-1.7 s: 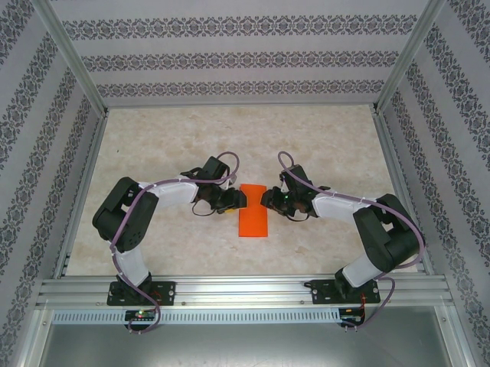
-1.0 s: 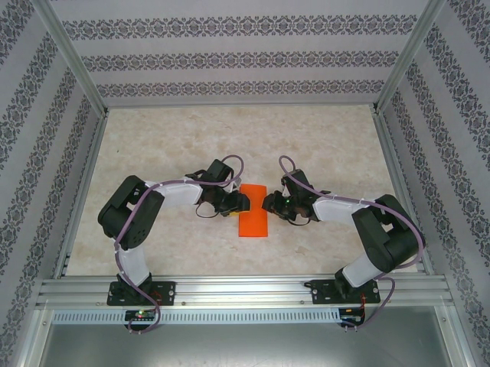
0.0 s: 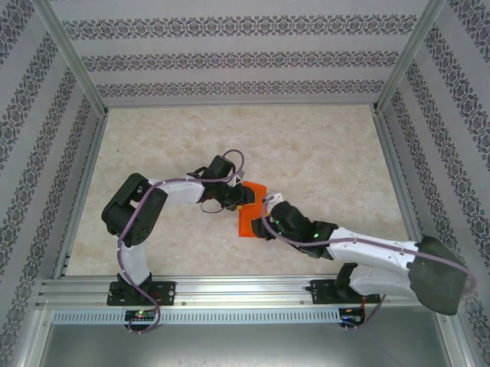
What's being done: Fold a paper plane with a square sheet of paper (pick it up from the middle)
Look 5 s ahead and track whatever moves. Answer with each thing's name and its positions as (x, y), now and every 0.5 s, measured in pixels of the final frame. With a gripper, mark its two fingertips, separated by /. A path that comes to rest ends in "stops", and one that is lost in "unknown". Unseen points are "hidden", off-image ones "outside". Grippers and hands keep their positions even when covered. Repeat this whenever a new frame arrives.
robot's left gripper: (248, 206)/(254, 202) (249, 205)/(255, 202) (249, 205)/(255, 202) (242, 204)/(250, 200) (226, 197)/(236, 193) (229, 205)/(239, 202) (237, 206)/(249, 200) (247, 208)/(255, 203) (252, 205)/(257, 201) stops
robot's right gripper: (253, 222)/(264, 217) (234, 235)/(244, 225) (241, 230)/(244, 226) (245, 222)/(245, 222) (247, 219)/(247, 219) (258, 216)/(258, 216) (254, 219)/(254, 219) (252, 221)/(254, 220) (246, 233)/(259, 222) (240, 233)/(251, 223) (249, 223)/(250, 223)

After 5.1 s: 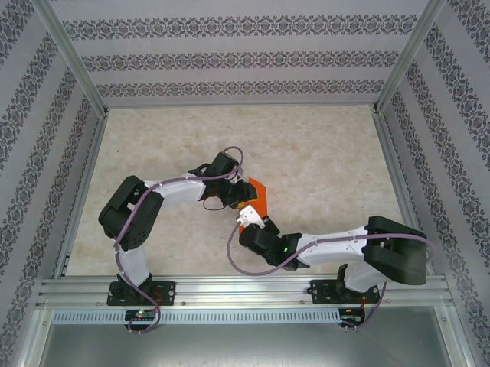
robot's left gripper: (248, 203)/(256, 199) (234, 197)/(245, 193) (234, 203)/(244, 200) (237, 208)/(247, 206) (240, 211)/(250, 209) (243, 212)/(253, 210) (246, 212)/(256, 211) (248, 213)/(257, 212) (248, 214)/(257, 213) (250, 212)/(258, 210) (253, 209)/(261, 207)
robot's right gripper: (250, 221)/(250, 221) (256, 219)/(256, 219) (259, 219)/(259, 219) (259, 215)/(259, 215) (261, 214)/(261, 214) stops

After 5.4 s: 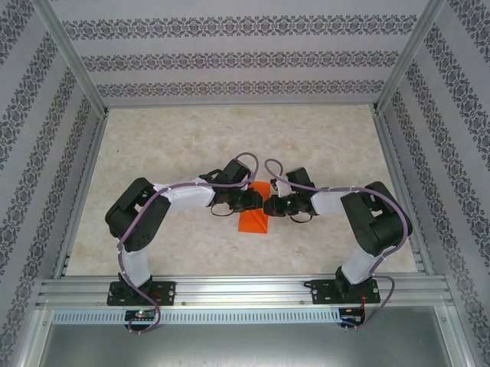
robot's right gripper: (262, 211)/(262, 211) (262, 211)/(262, 211) (262, 211)/(262, 211) (261, 211)/(262, 211) (262, 202)/(268, 202) (255, 218)/(256, 218) (255, 222)/(256, 222) (257, 226)/(258, 226) (258, 228)/(260, 228) (262, 234)/(264, 234) (267, 232)/(269, 233)

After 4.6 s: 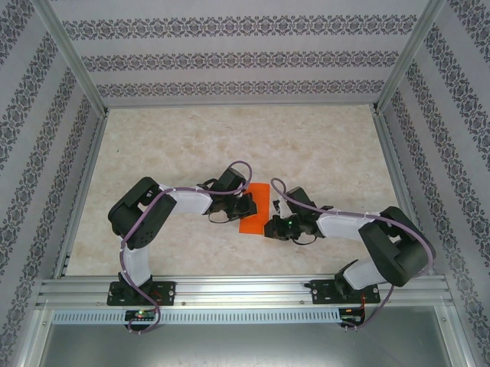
robot's left gripper: (255, 213)/(255, 213) (255, 213)/(255, 213) (255, 213)/(255, 213) (256, 212)/(258, 211) (253, 214)/(254, 213) (245, 206)/(247, 206) (238, 200)/(240, 199) (245, 198)/(248, 197) (252, 206)/(254, 205) (253, 211)/(255, 210) (252, 211)/(254, 210)
robot's right gripper: (264, 235)/(266, 236) (263, 226)/(265, 227) (260, 228)/(261, 229) (259, 228)/(260, 229) (260, 228)/(260, 228) (259, 228)/(260, 228) (259, 228)/(259, 228) (257, 228)/(258, 228) stops

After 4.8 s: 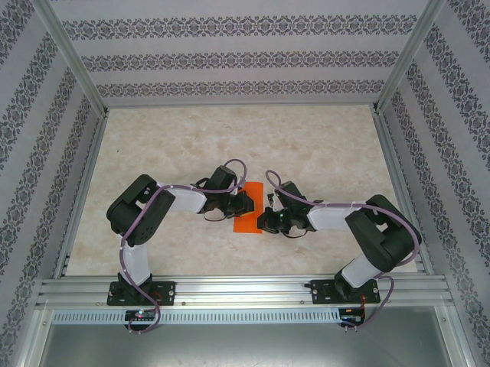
robot's left gripper: (252, 211)/(254, 210) (252, 211)/(254, 210) (252, 211)/(254, 210) (252, 211)/(254, 210) (252, 211)/(254, 210) (252, 207)/(255, 206) (249, 211)/(250, 210) (246, 214)/(247, 213) (237, 202)/(238, 202) (238, 198)/(240, 197) (241, 209)/(243, 208)
robot's right gripper: (256, 227)/(257, 228) (248, 221)/(250, 222) (249, 225)/(250, 226) (258, 235)/(260, 236) (250, 220)/(251, 221) (250, 226)/(250, 226) (250, 226)/(250, 226) (250, 226)/(250, 226) (250, 226)/(250, 226) (250, 225)/(251, 226) (253, 212)/(261, 215)

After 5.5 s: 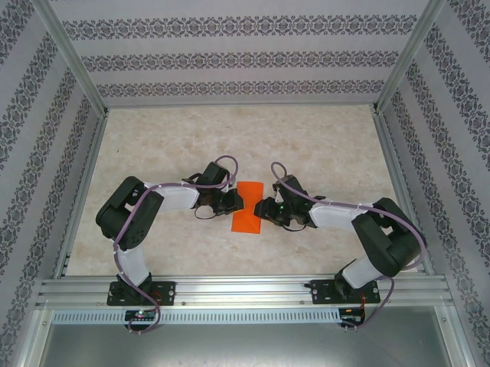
orange folded paper: (247, 207) (247, 207) (246, 207) (245, 207) (245, 207) (245, 207) (245, 206) (246, 205) (257, 196) (272, 190) (269, 206)
robot's left gripper: (241, 209)/(243, 208) (241, 209)/(243, 208) (241, 209)/(243, 208) (238, 206)/(241, 205) (236, 209)/(239, 208) (236, 209)/(239, 208) (236, 209)/(239, 208) (236, 209)/(240, 208) (236, 197)/(241, 195) (216, 186)/(224, 183) (182, 188)/(191, 183)
robot's right gripper: (255, 214)/(263, 218) (252, 212)/(260, 216) (251, 210)/(258, 213) (254, 208)/(262, 212) (252, 209)/(259, 214) (249, 208)/(256, 212) (248, 211)/(254, 214) (249, 212)/(252, 214) (254, 207)/(255, 208) (298, 191)/(300, 191) (282, 209)/(285, 208)

